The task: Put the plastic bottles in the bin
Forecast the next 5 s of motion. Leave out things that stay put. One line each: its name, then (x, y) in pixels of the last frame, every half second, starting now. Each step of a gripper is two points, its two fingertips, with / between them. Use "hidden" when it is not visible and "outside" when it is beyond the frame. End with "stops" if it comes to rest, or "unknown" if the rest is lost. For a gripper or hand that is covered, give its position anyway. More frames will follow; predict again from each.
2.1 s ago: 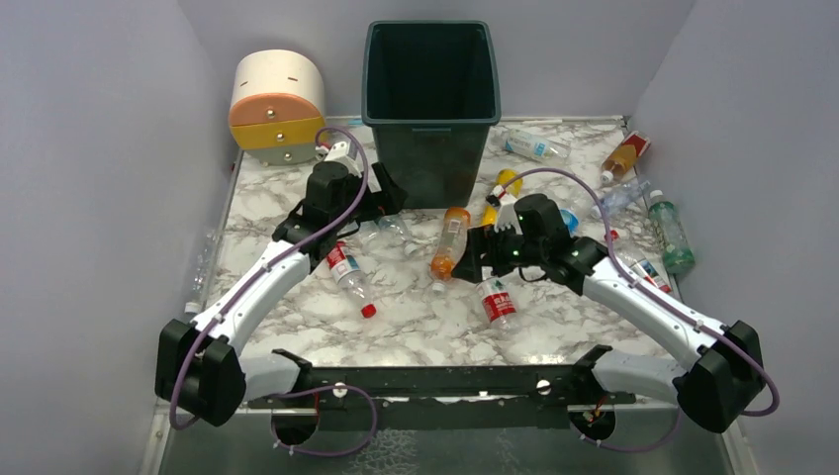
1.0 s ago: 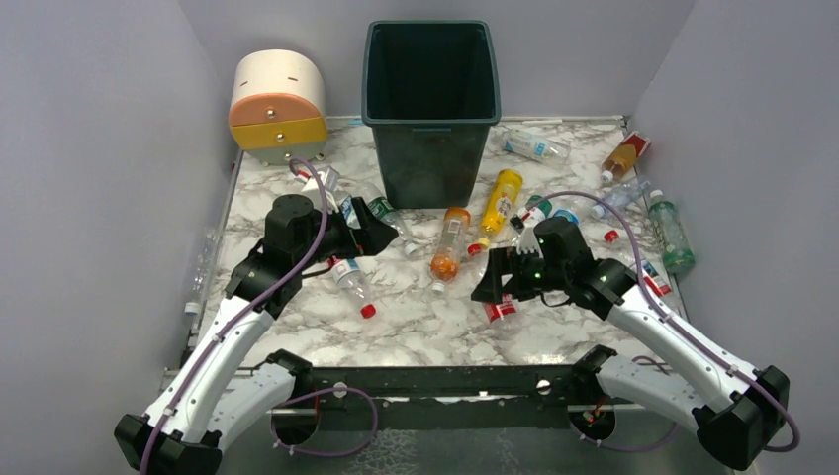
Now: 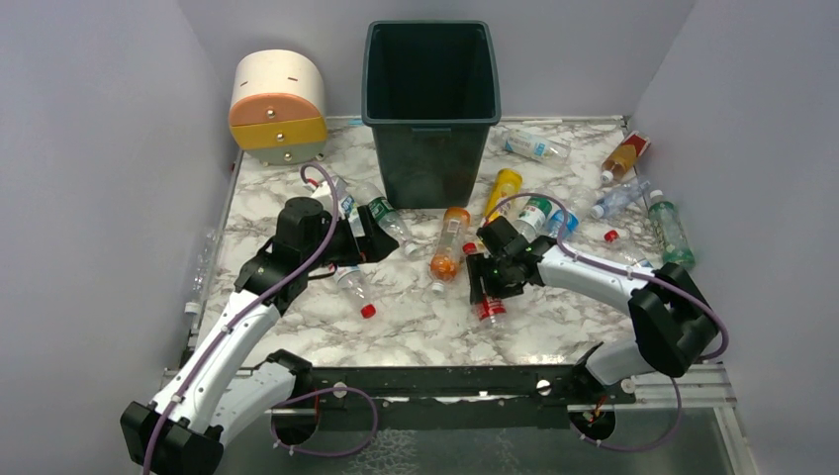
clear bottle with red label: (485, 289) (476, 257) (453, 264) (444, 261) (444, 256) (440, 223) (431, 135) (419, 82) (410, 66) hidden hidden
left gripper: (400, 244)/(366, 206) (412, 243)/(370, 203) (428, 238)/(377, 201) (446, 245)/(392, 204) (449, 241)/(398, 207) (450, 214)/(402, 185) (438, 121)/(394, 94) (423, 67)/(382, 45) (417, 53)/(376, 33) (426, 62)/(381, 38) (430, 49)/(375, 23)
right gripper: (472, 302)/(498, 294) (464, 269)/(488, 273) (442, 277)/(468, 266) (435, 277)/(463, 264) (436, 278)/(465, 268) (440, 282)/(477, 284) (454, 276)/(487, 284) (459, 277)/(493, 289) (458, 282)/(492, 292) (455, 283)/(488, 291) (448, 278)/(470, 281)

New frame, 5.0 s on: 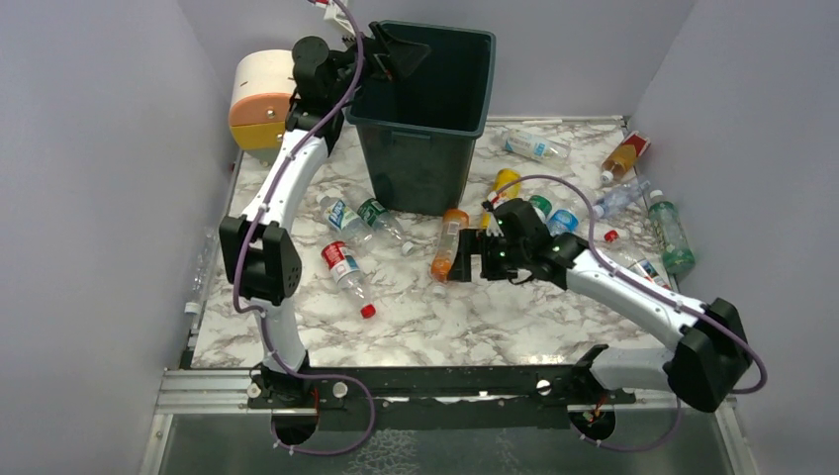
orange drink bottle: (450, 247) (448, 249) (451, 249) (453, 249) (444, 243) (429, 251) (411, 252) (414, 224) (420, 147) (413, 60) (401, 87)
left gripper: (430, 49)/(375, 22) (410, 119)/(361, 104) (408, 170)/(360, 146) (406, 221)/(359, 188) (413, 242)/(364, 204) (417, 238)/(366, 202) (421, 238)/(376, 207) (423, 213)/(379, 184) (429, 140)/(382, 112) (419, 38)/(369, 16) (409, 43)/(352, 18)
right gripper: (448, 278)/(469, 281) (434, 274)/(461, 274) (436, 274)/(463, 274) (438, 273)/(465, 273) (433, 274)/(460, 272) (424, 284)/(450, 276) (407, 287)/(437, 280) (414, 289)/(451, 290) (435, 294)/(476, 303) (444, 306)/(485, 314) (444, 305)/(485, 313)

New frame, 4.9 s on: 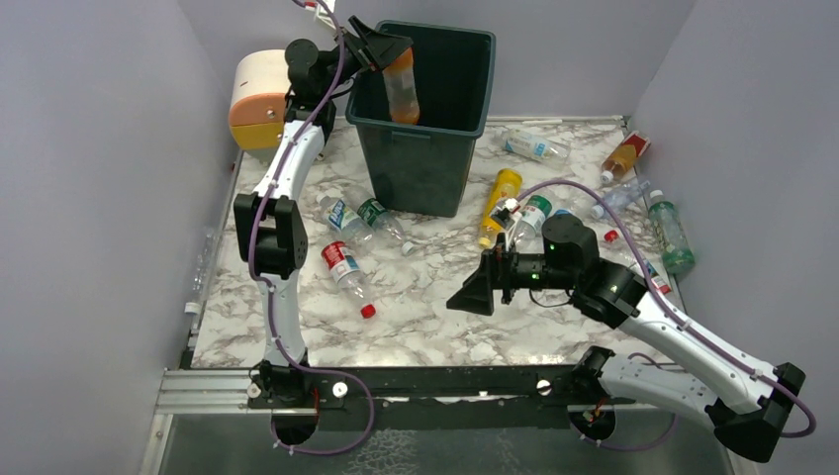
clear bottle with red label: (347, 274) (347, 274) (347, 274) (347, 274) (347, 274) (348, 274) (357, 277) (384, 258) (408, 251) (416, 233) (400, 229)
left gripper: (412, 42)/(355, 17) (400, 49)/(336, 23) (378, 133)/(317, 110) (367, 196)/(319, 165) (364, 204)/(317, 174) (363, 205)/(317, 175) (367, 206)/(319, 174) (382, 198)/(325, 169) (382, 192)/(323, 162) (384, 200)/(325, 169) (384, 201)/(324, 173)
right gripper: (447, 306)/(489, 315) (432, 302)/(468, 307) (398, 302)/(426, 302) (365, 305)/(389, 301) (347, 300)/(372, 292) (344, 301)/(369, 289) (358, 303)/(380, 293) (389, 283)/(414, 282) (408, 277)/(435, 275) (411, 260)/(439, 262) (393, 256)/(423, 260)

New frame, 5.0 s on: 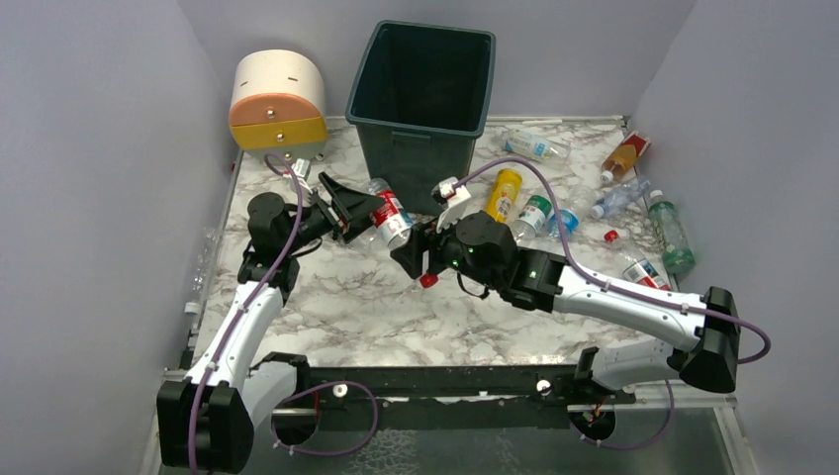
clear bottle with red label: (399, 228) (387, 226) (389, 191) (395, 98) (416, 94) (444, 123) hidden hidden hidden hidden hidden
left gripper: (384, 201)/(324, 173) (383, 201)/(330, 177) (385, 165)/(339, 143) (389, 72)/(341, 52) (400, 24)/(343, 7) (396, 26)/(359, 10) (379, 96)/(340, 78) (365, 179)/(307, 157) (360, 199)/(304, 176) (363, 202)/(308, 178) (366, 204)/(312, 179)
right gripper: (392, 256)/(422, 260) (380, 255)/(410, 260) (412, 246)/(443, 277) (440, 253)/(471, 285) (439, 265)/(468, 292) (414, 268)/(435, 292) (367, 258)/(388, 285) (335, 240)/(360, 269) (331, 231)/(353, 257) (335, 237)/(356, 262) (351, 245)/(371, 267)

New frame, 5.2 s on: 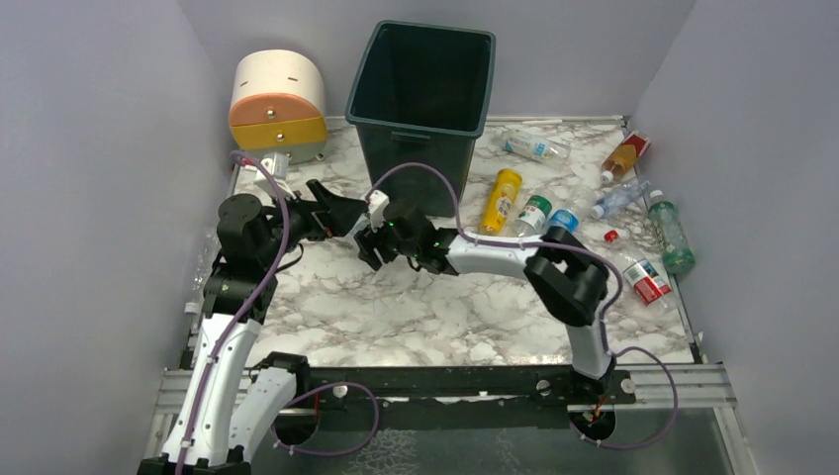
clear bottle with blue and white label: (358, 226) (391, 207) (393, 201) (387, 200) (373, 211) (373, 208) (384, 123) (416, 86) (419, 105) (416, 112) (416, 112)
left gripper: (367, 205)/(313, 180) (380, 193)/(317, 164) (378, 186)/(310, 159) (376, 184)/(309, 159) (375, 185)/(319, 165) (373, 173)/(324, 155) (381, 84)/(330, 66) (415, 24)/(357, 5) (410, 27)/(374, 12) (394, 106)/(348, 84) (386, 168)/(325, 140)
right gripper: (358, 248)/(378, 269) (396, 251)/(423, 272) (397, 245)/(426, 267) (393, 245)/(423, 266) (378, 252)/(410, 272) (384, 252)/(417, 275) (417, 252)/(450, 281) (432, 259)/(464, 288) (416, 261)/(437, 285) (398, 237)/(413, 263) (386, 227)/(403, 254)

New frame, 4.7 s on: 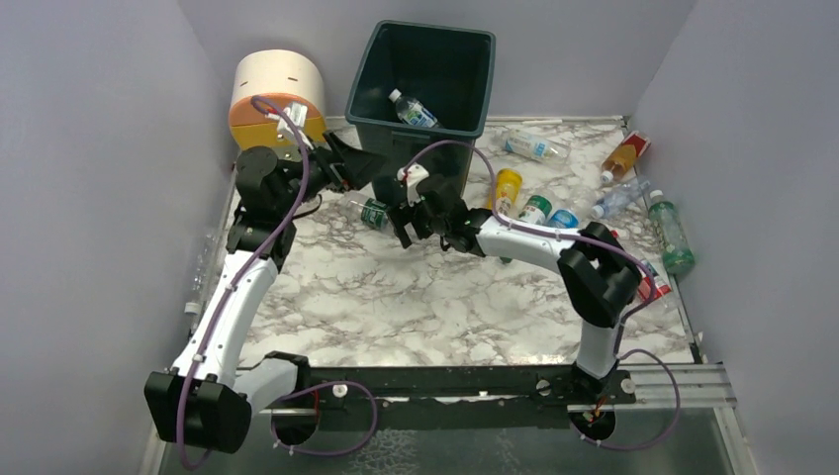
clear bottle with green label: (381, 217) (381, 217) (378, 218) (388, 231) (400, 204) (400, 197) (395, 192) (380, 210) (381, 206) (392, 138) (402, 70)
left gripper: (388, 160)/(328, 131) (384, 173)/(324, 147) (385, 175)/(325, 148) (384, 181)/(332, 150) (389, 184)/(333, 148) (388, 186)/(333, 152) (388, 184)/(329, 155) (380, 180)/(328, 157) (383, 176)/(332, 157) (391, 109)/(340, 91) (399, 41)/(349, 24)
right gripper: (391, 220)/(406, 248) (383, 232)/(401, 258) (392, 236)/(405, 253) (404, 252)/(419, 269) (421, 242)/(443, 262) (418, 238)/(444, 259) (413, 235)/(442, 256) (400, 244)/(430, 264) (395, 247)/(426, 268) (421, 244)/(450, 270) (447, 242)/(475, 271)

